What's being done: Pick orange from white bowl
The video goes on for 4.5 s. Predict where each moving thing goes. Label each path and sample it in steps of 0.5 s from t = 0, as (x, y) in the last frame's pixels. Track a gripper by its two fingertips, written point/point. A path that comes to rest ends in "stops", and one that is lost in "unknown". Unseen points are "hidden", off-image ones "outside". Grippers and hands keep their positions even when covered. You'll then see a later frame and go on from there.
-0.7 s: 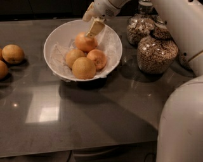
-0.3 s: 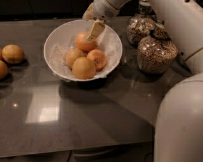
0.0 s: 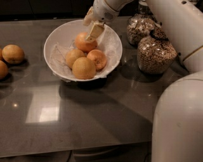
orange: (86, 42) (86, 42) (86, 42) (86, 42) (86, 42) (86, 42) (87, 40) (87, 39) (89, 38) (90, 38)
robot gripper: (88, 41)/(85, 25) (87, 44)/(84, 30) (87, 48)/(84, 34) (86, 51)/(84, 37) (85, 51)/(83, 38) (86, 51)/(84, 37) (86, 49)/(84, 35) (87, 48)/(85, 33) (89, 47)/(85, 31) (91, 47)/(86, 30)

